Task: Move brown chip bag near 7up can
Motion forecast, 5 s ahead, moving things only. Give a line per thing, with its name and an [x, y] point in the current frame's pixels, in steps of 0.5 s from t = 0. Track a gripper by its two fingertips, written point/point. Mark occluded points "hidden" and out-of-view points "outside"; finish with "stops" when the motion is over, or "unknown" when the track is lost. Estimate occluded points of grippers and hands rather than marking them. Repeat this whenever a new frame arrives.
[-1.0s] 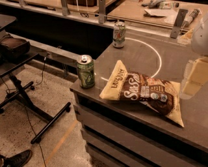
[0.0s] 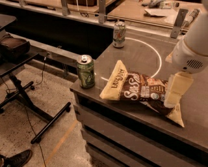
brown chip bag: [145, 91] [145, 91] [144, 91] [144, 91] [146, 88] [153, 82] [159, 70] [157, 61] [155, 51] [153, 50] [152, 51]
robot gripper: [169, 105]/[167, 60] [161, 110]/[161, 72] [157, 111]/[156, 81] [156, 109]/[156, 87] [158, 105]/[159, 89] [166, 94]/[166, 79] [171, 81]/[171, 67] [168, 70]/[168, 59] [165, 59]/[164, 50] [161, 58]/[161, 49] [159, 57]/[159, 49]

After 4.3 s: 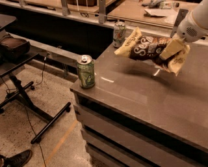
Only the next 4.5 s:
brown chip bag: [154, 50] [153, 51] [151, 51] [150, 51] [147, 51] [147, 50] [148, 50] [148, 52] stops
robot gripper: [162, 58]/[162, 49] [160, 57]/[160, 49] [158, 57]/[158, 49] [156, 56]/[156, 48] [154, 55]/[153, 48] [153, 55]/[153, 47] [153, 54]/[153, 46] [153, 57]/[155, 41] [159, 59]/[162, 37] [167, 64]/[174, 38]

